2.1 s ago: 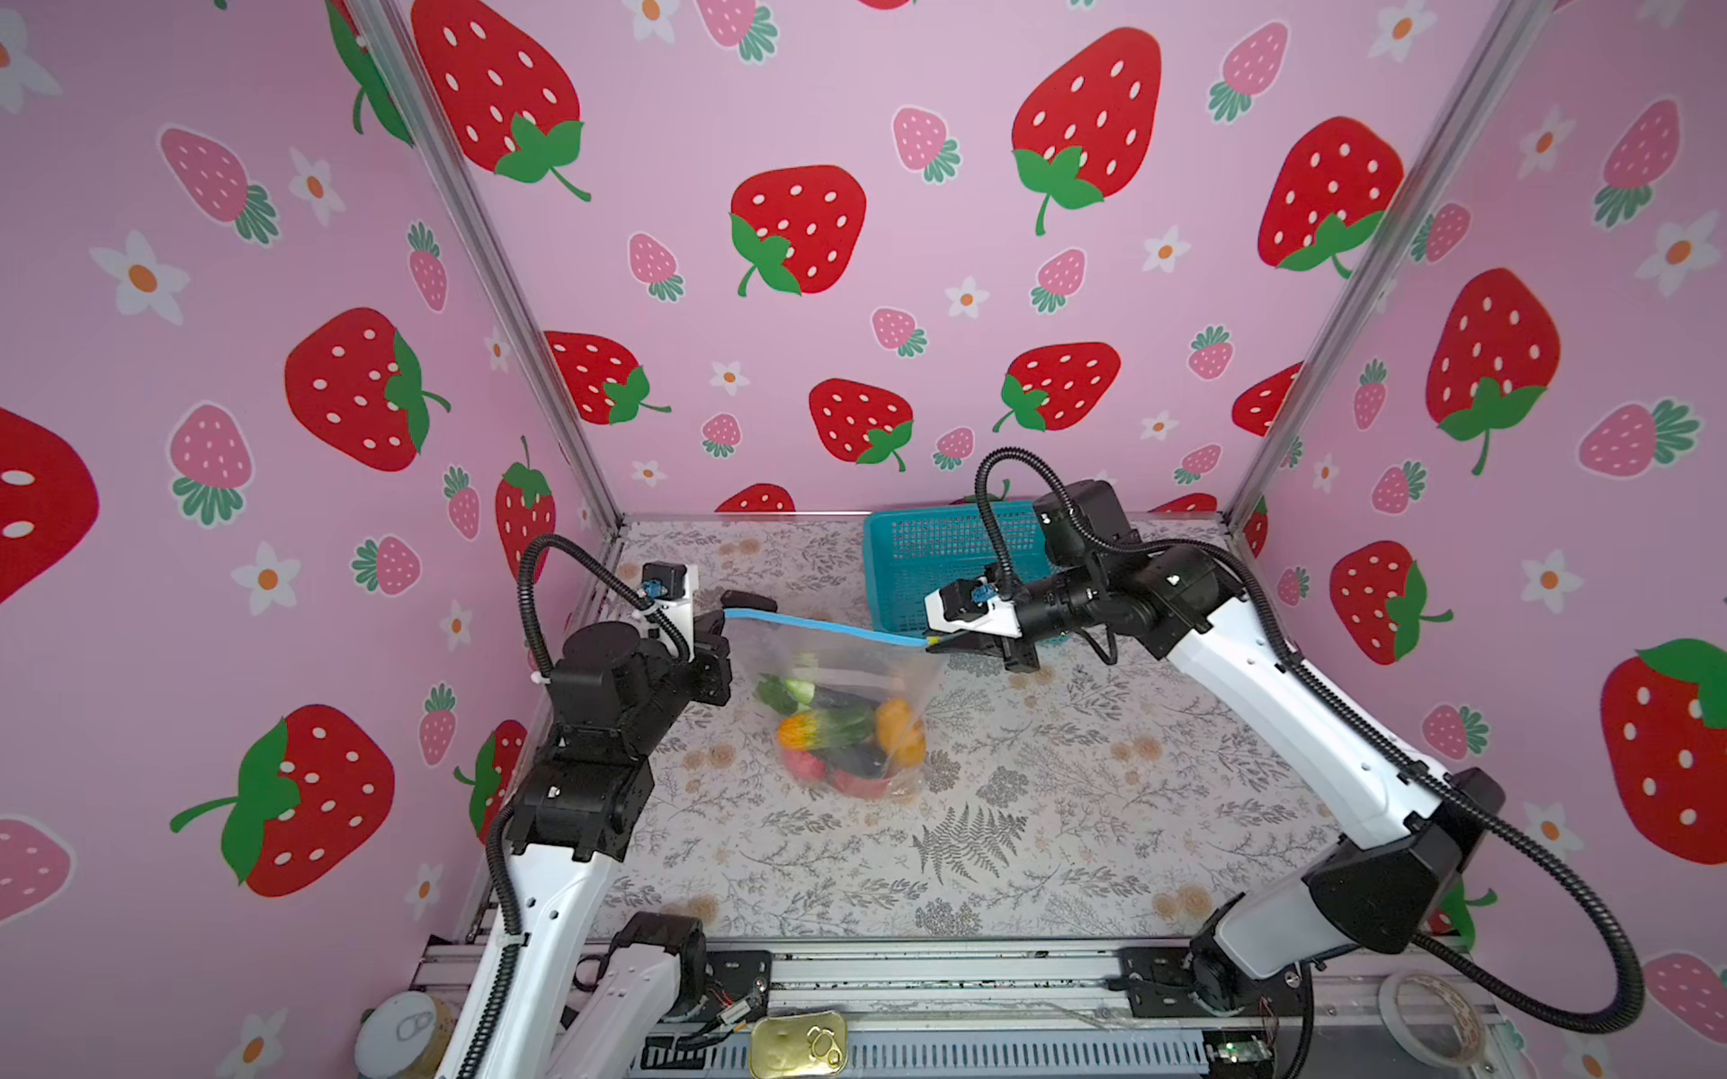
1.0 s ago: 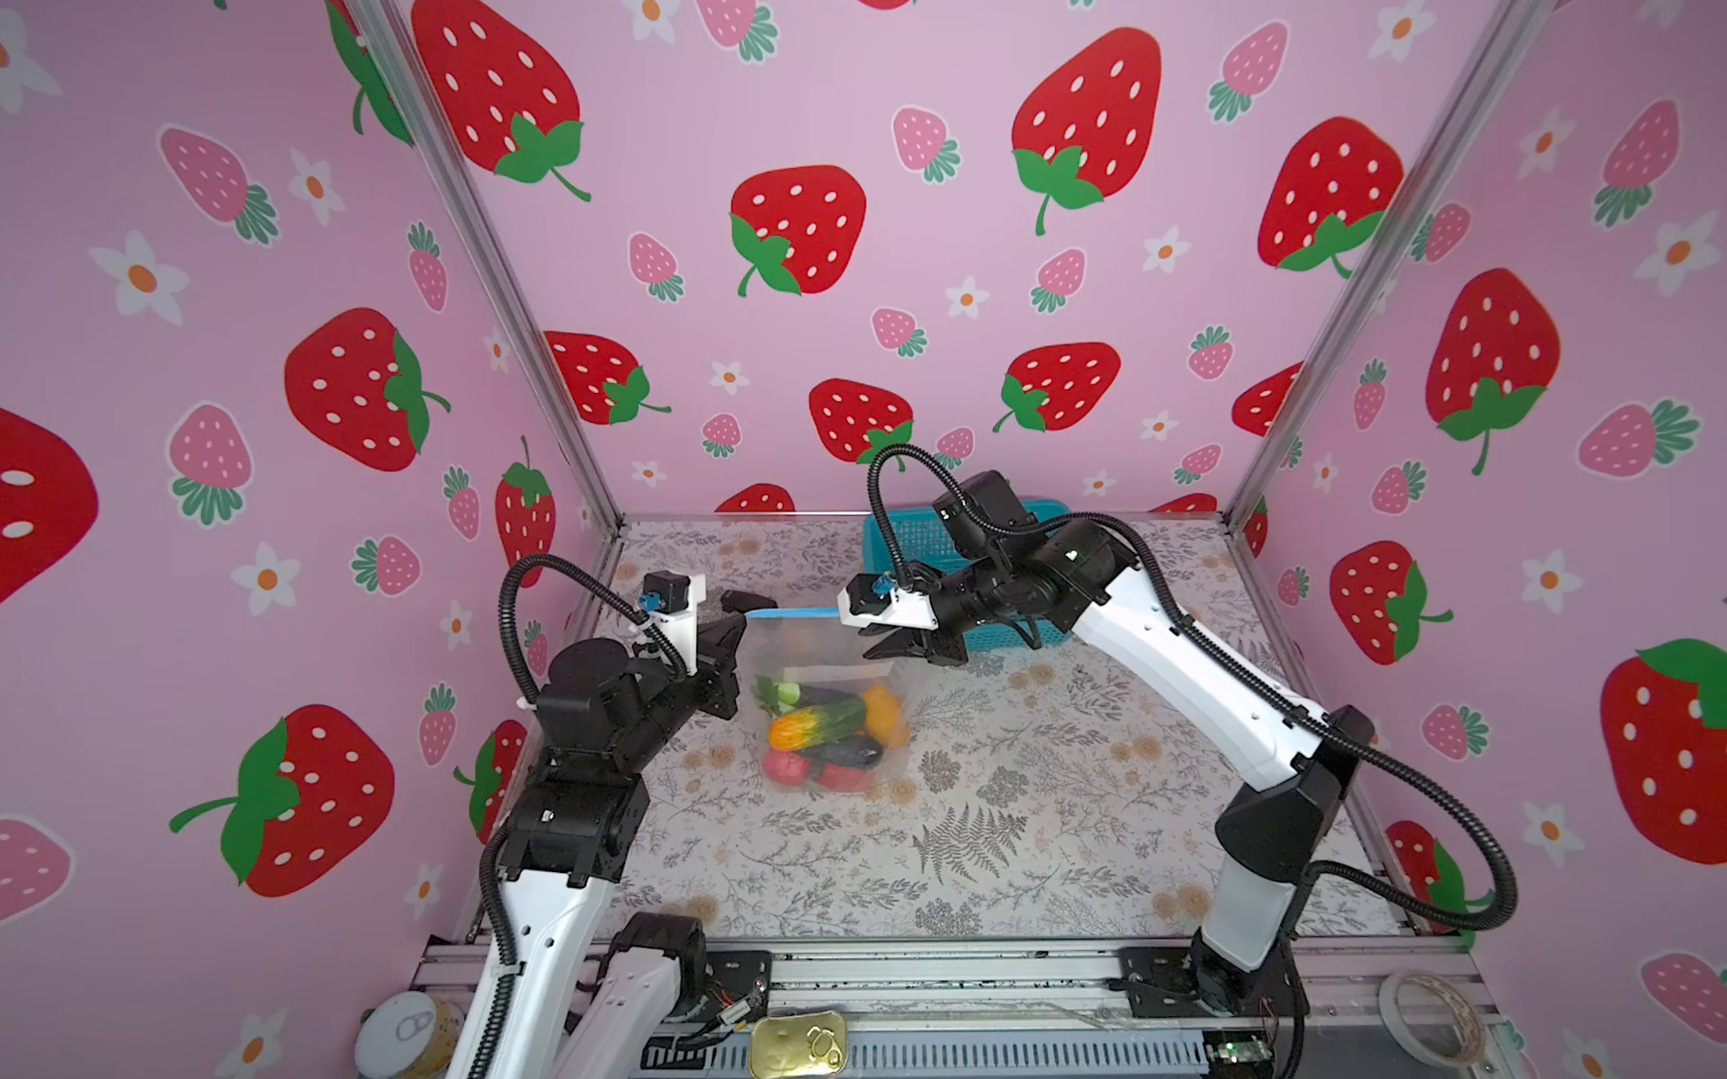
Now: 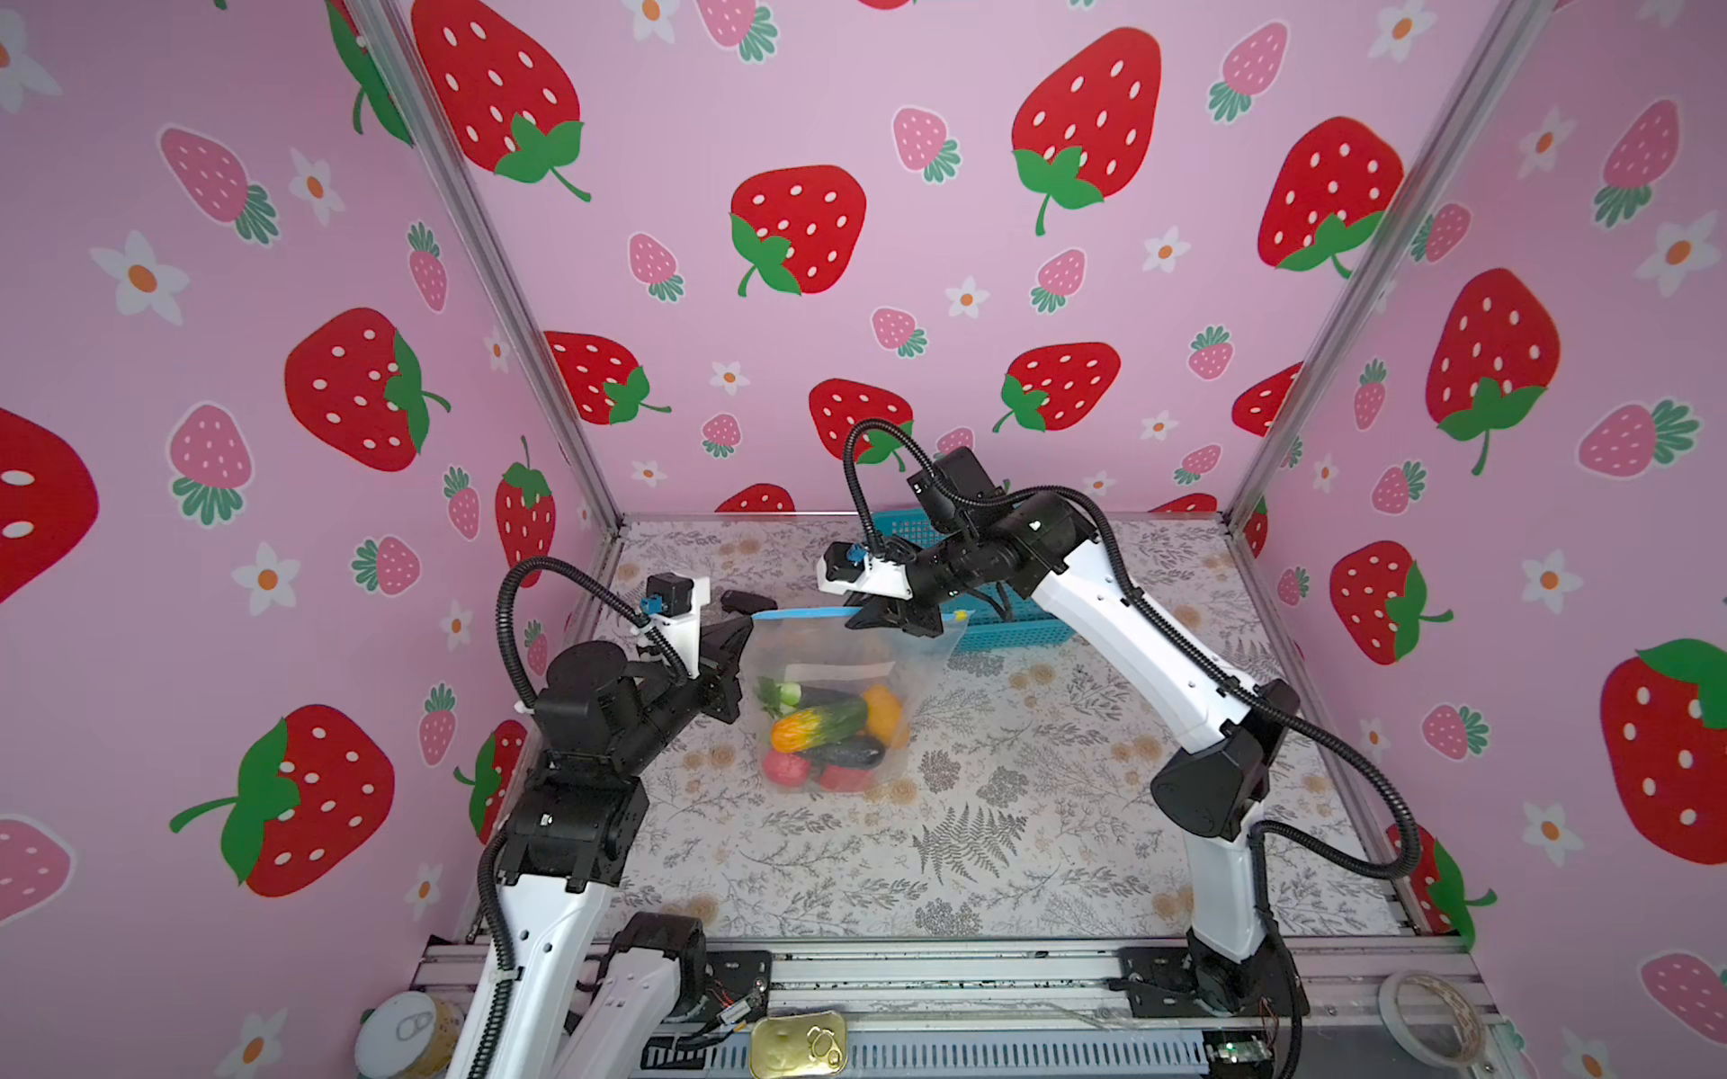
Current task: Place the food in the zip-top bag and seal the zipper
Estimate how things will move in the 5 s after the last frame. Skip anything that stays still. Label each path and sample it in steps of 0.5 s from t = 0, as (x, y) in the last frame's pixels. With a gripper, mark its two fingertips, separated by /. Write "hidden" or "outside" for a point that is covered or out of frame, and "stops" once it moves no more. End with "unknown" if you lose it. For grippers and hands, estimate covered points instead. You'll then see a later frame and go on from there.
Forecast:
clear zip-top bag with blue zipper, filled with toy food: (842, 693) (839, 693) (842, 685) (825, 677) (830, 647) (843, 661) (823, 705) (818, 729) (819, 736) (896, 758) (941, 771)
robot's left gripper: (750, 621)/(752, 622) (746, 621)/(752, 624) (697, 623)/(769, 635) (696, 664)/(760, 656) (705, 706)/(762, 687) (704, 712)/(761, 691) (702, 713)/(760, 689) (694, 721)/(752, 694) (699, 726)/(757, 699) (757, 738)/(787, 717) (800, 752)/(827, 737)
robot's right gripper: (850, 626)/(848, 610) (848, 619)/(847, 618) (845, 612)/(845, 611) (829, 618)/(830, 617) (832, 600)/(833, 600) (836, 601)/(836, 601) (820, 663)/(821, 663) (780, 662)/(781, 663) (891, 712)/(891, 713) (1014, 733)/(1014, 734) (1055, 777)/(1056, 778)

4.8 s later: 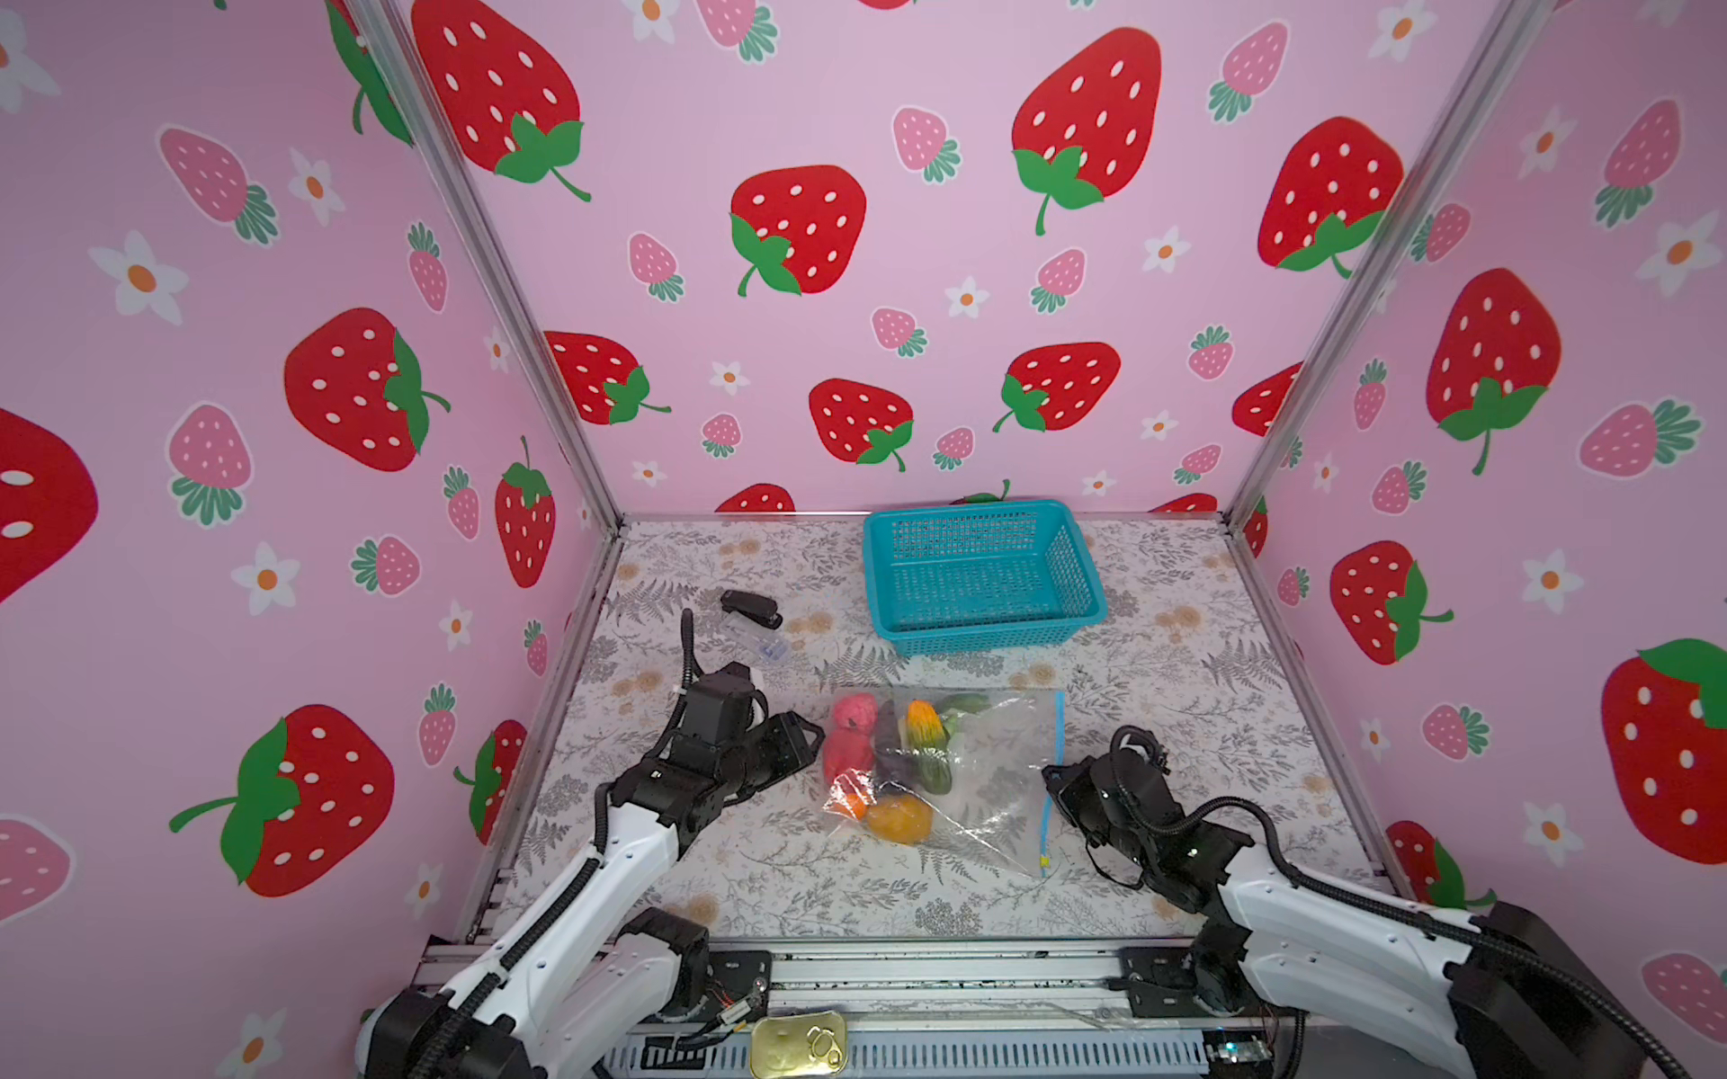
robot's left gripper: (796, 749)/(822, 733) (819, 761)/(845, 749) (820, 780)/(835, 774) (819, 781)/(833, 775) (826, 772)/(832, 770) (824, 774)/(826, 773) (820, 775)/(822, 774) (817, 803)/(846, 793) (833, 831)/(853, 825) (821, 838)/(837, 833) (755, 736)/(800, 732)
robot's right gripper: (1049, 771)/(1049, 771) (1032, 770)/(1033, 771) (1024, 752)/(1025, 753) (1018, 745)/(1021, 747) (1010, 737)/(1020, 743) (1027, 744)/(1035, 749) (1046, 747)/(1064, 755) (1057, 749)/(1076, 758) (1058, 803)/(1078, 814) (1061, 799)/(1083, 810) (1130, 692)/(1169, 695)

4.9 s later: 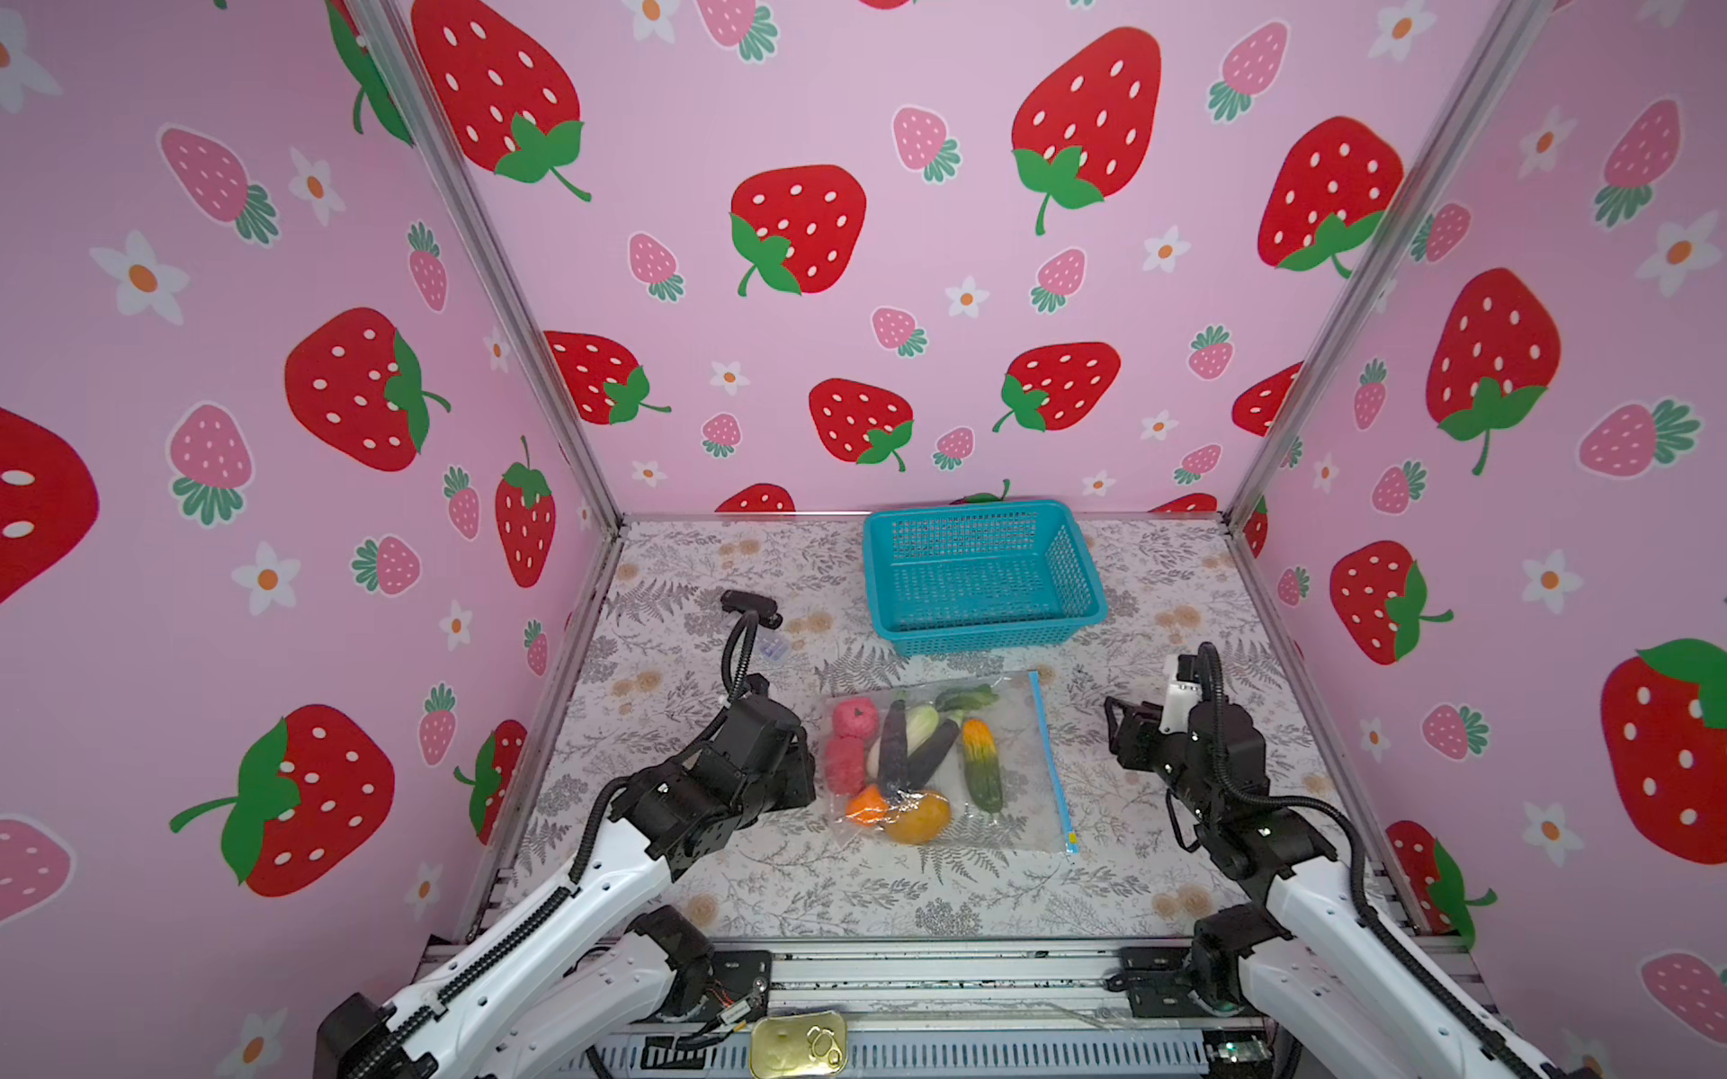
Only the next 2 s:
robot's left gripper: (776, 768)/(813, 762) (694, 703)/(745, 695) (702, 687)/(748, 685) (699, 663)/(737, 661) (697, 669)/(743, 664)
robot's right gripper: (1110, 700)/(1143, 706) (1158, 693)/(1207, 696) (1175, 681)/(1222, 687) (1159, 681)/(1216, 687) (1135, 648)/(1203, 650)

